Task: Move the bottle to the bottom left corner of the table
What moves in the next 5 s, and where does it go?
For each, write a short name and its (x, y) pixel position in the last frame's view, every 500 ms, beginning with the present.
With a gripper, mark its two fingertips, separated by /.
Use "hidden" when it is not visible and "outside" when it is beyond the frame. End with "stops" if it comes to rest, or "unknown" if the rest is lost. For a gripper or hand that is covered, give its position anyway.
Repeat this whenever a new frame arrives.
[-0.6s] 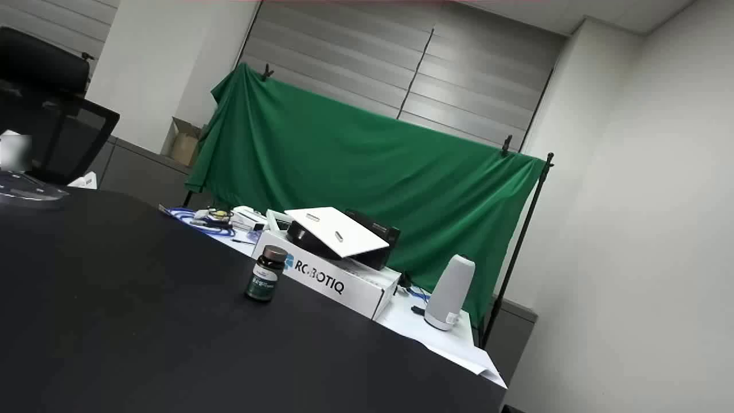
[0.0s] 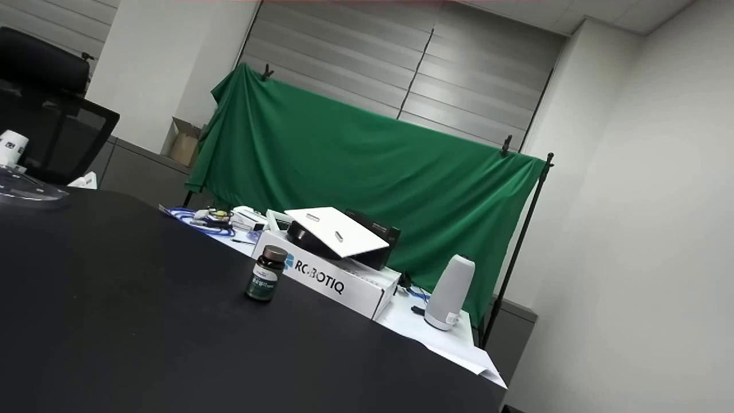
gripper: outside (180, 18)/(113, 11) (276, 108)/(231, 100) (306, 136)/(269, 127) (307, 140)/(270, 131) (315, 156)/(280, 148) (306, 214)/(273, 205) (302, 239)/(270, 230) (297, 250)/(265, 240) (293, 254)/(261, 244) (288, 257)/(258, 245)

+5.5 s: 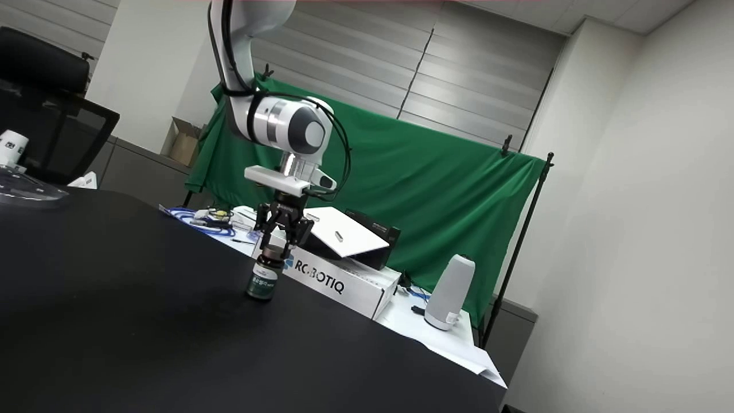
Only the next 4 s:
brown bottle with green label: (266, 273) (269, 247) (227, 211) (169, 179) (99, 173) (28, 166) hidden hidden hidden
gripper: (284, 259)/(265, 250) (286, 238)/(266, 230) (269, 188)/(248, 180) (186, 161)/(161, 151) (102, 142)/(68, 129) (56, 145)/(16, 128) (24, 163)/outside (7, 174)/outside outside

